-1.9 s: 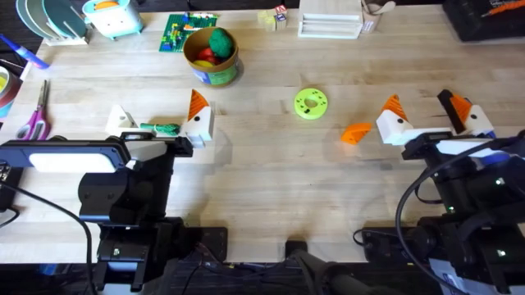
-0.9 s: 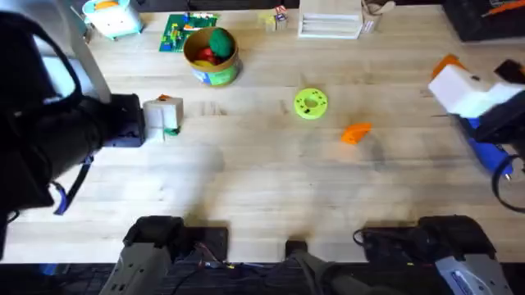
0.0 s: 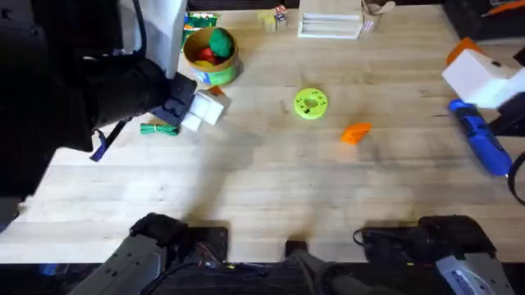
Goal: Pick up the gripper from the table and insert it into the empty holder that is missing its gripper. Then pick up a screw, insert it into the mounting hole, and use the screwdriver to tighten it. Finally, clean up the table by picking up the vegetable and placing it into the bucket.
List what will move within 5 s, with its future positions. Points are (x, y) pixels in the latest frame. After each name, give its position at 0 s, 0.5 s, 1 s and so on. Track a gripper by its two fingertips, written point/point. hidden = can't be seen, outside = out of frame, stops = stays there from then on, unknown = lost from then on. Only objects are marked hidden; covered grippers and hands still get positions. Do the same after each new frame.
orange gripper finger piece: (356, 133) (356, 133) (356, 133) (356, 133) (356, 133) (356, 133) (356, 133) (356, 133) (356, 133) (356, 133) (359, 122)
left gripper: (157, 62)/(217, 86) (221, 16)/(305, 50) (244, 13)/(328, 51) (231, 79)/(304, 122) (231, 109)/(296, 155) (231, 113)/(295, 160) stops
right gripper: (468, 38)/(523, 48) (468, 38)/(523, 48) (468, 38)/(523, 48) (468, 38)/(523, 48) (468, 38)/(523, 48) (468, 38)/(523, 48) (451, 46)/(504, 54) (391, 113)/(428, 100) (359, 138)/(385, 117) (359, 135)/(374, 120) (367, 119)/(372, 114)

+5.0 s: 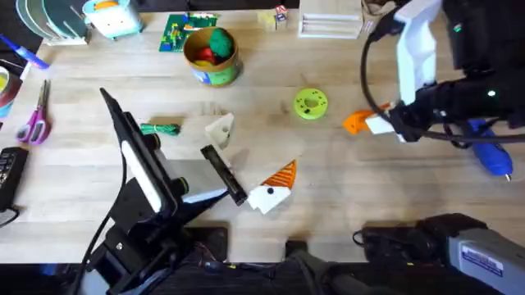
orange gripper finger piece: (359, 122) (316, 103) (267, 112) (254, 117) (248, 125) (246, 136) (245, 141) (245, 135) (241, 129) (230, 129) (225, 126)
left gripper: (231, 113)/(295, 160) (231, 113)/(295, 160) (231, 113)/(295, 159) (229, 114)/(293, 155) (229, 114)/(293, 154) (230, 115)/(294, 156) (231, 115)/(295, 157) (231, 115)/(295, 157) (227, 114)/(291, 152) (222, 114)/(287, 147) (217, 112)/(283, 142)
right gripper: (367, 119)/(372, 114) (311, 98)/(315, 106) (268, 107)/(270, 115) (260, 111)/(264, 119) (257, 118)/(260, 126) (256, 128)/(260, 135) (256, 132)/(260, 140) (255, 125)/(258, 133) (249, 116)/(253, 125) (237, 117)/(240, 125) (230, 115)/(233, 123)

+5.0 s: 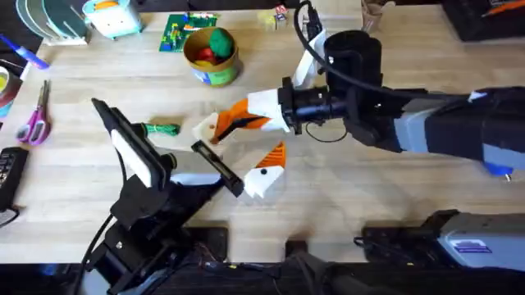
orange gripper finger piece: (225, 126) (228, 129) (226, 128) (228, 129) (232, 130) (239, 133) (256, 144) (259, 147) stops
left gripper: (217, 112)/(283, 142) (221, 113)/(287, 147) (220, 112)/(285, 144) (223, 113)/(288, 148) (227, 114)/(291, 153) (250, 124)/(296, 161) (285, 145)/(307, 185) (287, 148)/(308, 190) stops
right gripper: (230, 115)/(233, 123) (231, 116)/(235, 125) (228, 115)/(231, 124) (230, 115)/(235, 125) (233, 115)/(241, 127) (237, 114)/(244, 127) (243, 107)/(249, 120) (259, 86)/(267, 108) (289, 107)/(294, 129) (281, 129)/(290, 142) (275, 138)/(282, 148)

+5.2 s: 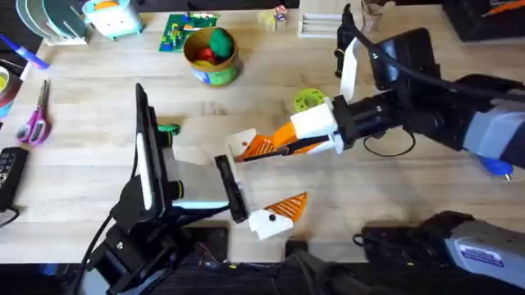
orange gripper finger piece: (259, 147) (259, 147) (258, 143) (257, 142) (255, 141) (252, 139) (249, 137) (246, 135) (243, 132) (239, 131) (235, 131)
left gripper: (288, 149)/(308, 192) (287, 147)/(308, 191) (285, 139)/(307, 189) (284, 137)/(306, 188) (282, 135)/(305, 185) (278, 131)/(303, 180) (275, 128)/(301, 174) (272, 125)/(300, 169) (269, 121)/(298, 163) (265, 120)/(295, 158) (261, 121)/(293, 155)
right gripper: (272, 141)/(278, 150) (273, 143)/(277, 149) (271, 134)/(275, 141) (269, 132)/(273, 139) (267, 129)/(271, 136) (263, 125)/(267, 133) (260, 121)/(264, 129) (257, 118)/(261, 126) (257, 114)/(261, 122) (253, 112)/(256, 121) (246, 112)/(250, 121)

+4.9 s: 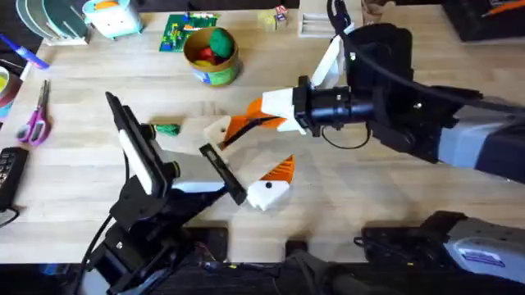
orange gripper finger piece: (235, 131) (235, 131) (248, 137) stops
left gripper: (261, 121)/(293, 155) (261, 121)/(293, 155) (273, 131)/(302, 172) stops
right gripper: (246, 112)/(250, 121) (245, 112)/(250, 121) (244, 111)/(253, 120) (266, 85)/(282, 96) (291, 106)/(312, 96) (298, 113)/(323, 92) (303, 116)/(321, 101) (305, 113)/(315, 106) (305, 114)/(312, 109) (303, 112)/(308, 109) (296, 100)/(301, 97)

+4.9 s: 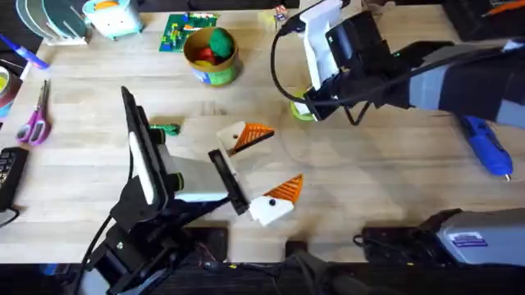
orange gripper finger piece: (249, 137) (249, 137) (249, 137) (249, 137) (249, 137) (249, 137) (249, 137) (249, 137) (265, 158) stops
small black screw: hidden hidden hidden hidden hidden hidden hidden (235, 136) (248, 158) stops
left gripper: (275, 131)/(303, 174) (275, 131)/(303, 174) (275, 131)/(303, 174) (275, 131)/(303, 174) (275, 131)/(303, 174) (275, 131)/(303, 174) (275, 131)/(303, 174) (275, 131)/(303, 174) (287, 151)/(289, 152) stops
right gripper: (300, 104)/(305, 101) (278, 86)/(283, 82) (251, 96)/(256, 92) (234, 127)/(239, 123) (232, 136)/(237, 132) (232, 138)/(241, 131) (230, 140)/(260, 113) (305, 138)/(338, 93) (342, 154)/(372, 101) (428, 88)/(453, 66) (484, 75)/(500, 57)

